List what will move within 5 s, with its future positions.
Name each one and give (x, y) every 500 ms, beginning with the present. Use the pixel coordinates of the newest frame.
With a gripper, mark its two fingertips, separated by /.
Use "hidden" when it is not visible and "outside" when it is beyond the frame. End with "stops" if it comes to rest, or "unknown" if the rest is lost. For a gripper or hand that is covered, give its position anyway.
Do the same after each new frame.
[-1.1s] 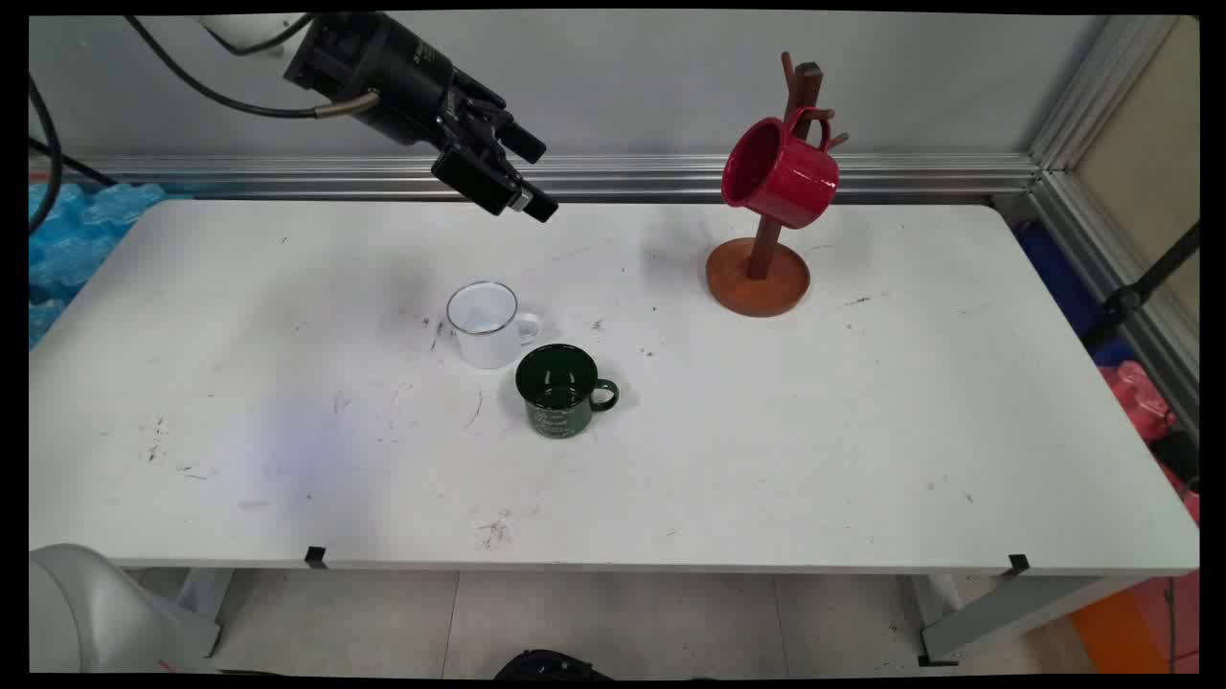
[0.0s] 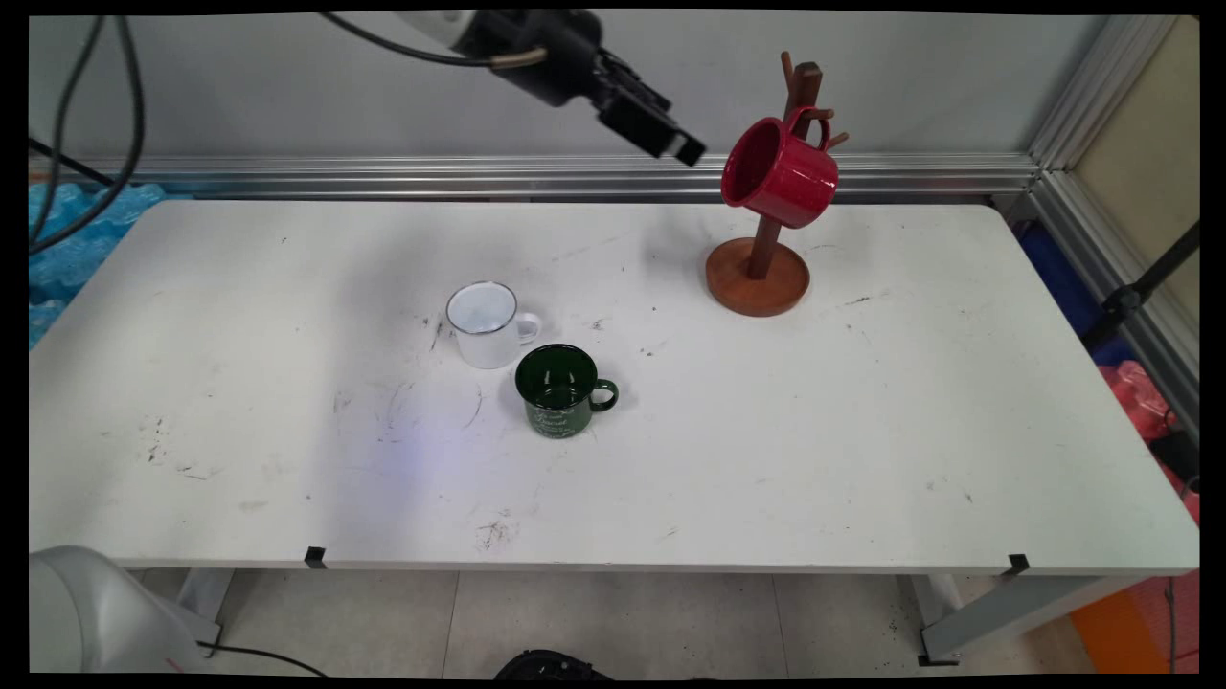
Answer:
red mug: (782, 170) (782, 170) (782, 170) (782, 170) (782, 171) (788, 174) (791, 172) (803, 157) (806, 165) (800, 178) (726, 172)
black robot gripper: (697, 153)/(670, 113) (771, 169)/(728, 126) (810, 182)/(765, 145) (834, 192)/(785, 154) (835, 197)/(791, 159) (821, 197)/(801, 178) (820, 197)/(805, 182) (830, 182)/(814, 167) (833, 192)/(818, 176) (826, 206)/(811, 189) (743, 203)/(734, 186)

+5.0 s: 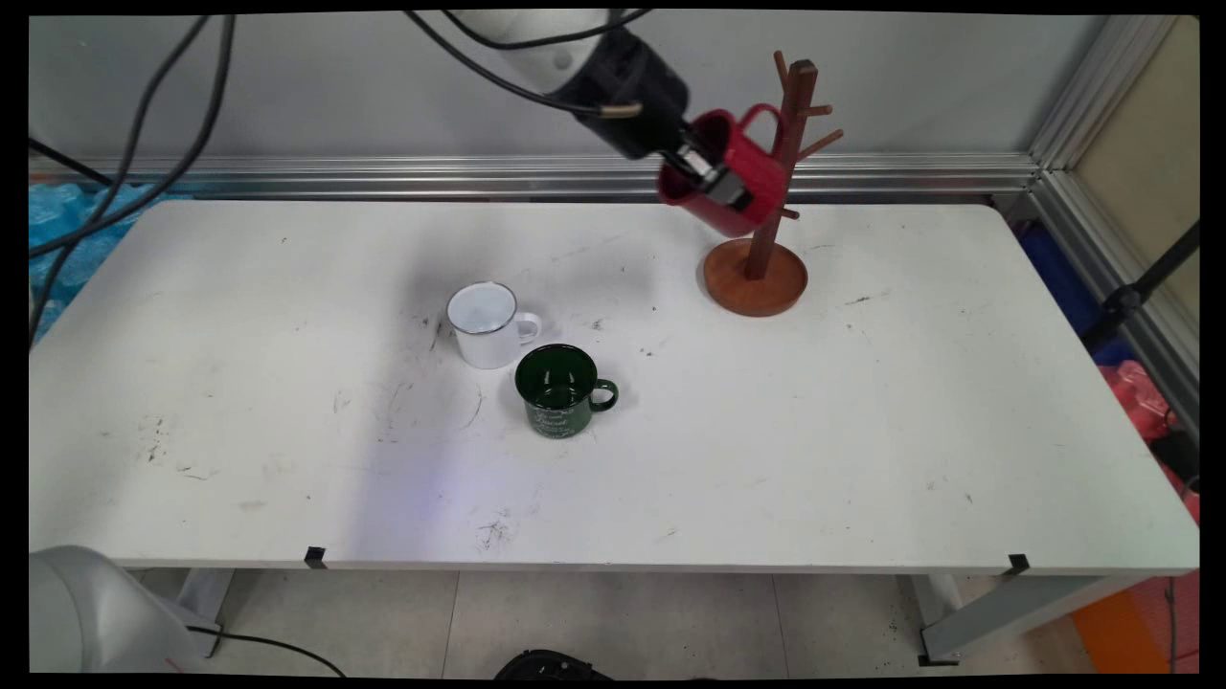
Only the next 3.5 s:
red mug: (726, 172) (651, 172) (602, 186) (562, 203) (557, 230) (567, 248) (572, 266) (573, 274)
black robot gripper: (743, 203)/(734, 186) (670, 203)/(662, 186) (622, 215)/(614, 199) (586, 230)/(578, 215) (583, 252)/(574, 236) (589, 273)/(579, 258) (592, 289)/(582, 274) (589, 299)/(579, 282)

